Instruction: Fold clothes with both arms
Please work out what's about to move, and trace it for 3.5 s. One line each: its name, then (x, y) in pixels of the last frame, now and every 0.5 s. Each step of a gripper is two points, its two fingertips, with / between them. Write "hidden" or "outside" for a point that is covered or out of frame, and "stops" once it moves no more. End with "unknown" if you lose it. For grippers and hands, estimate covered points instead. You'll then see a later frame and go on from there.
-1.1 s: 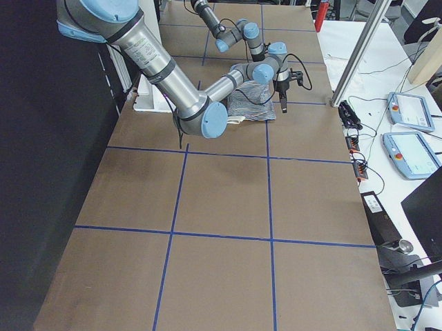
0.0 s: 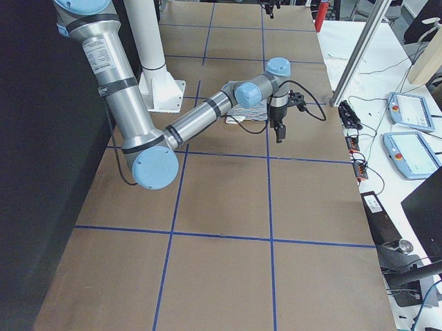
robot's left gripper: (278, 13)/(272, 22) outside outside outside stops
robot's right gripper: (273, 127)/(279, 141) (249, 180)/(256, 200) (212, 216)/(212, 240) (211, 219)/(210, 243) stops

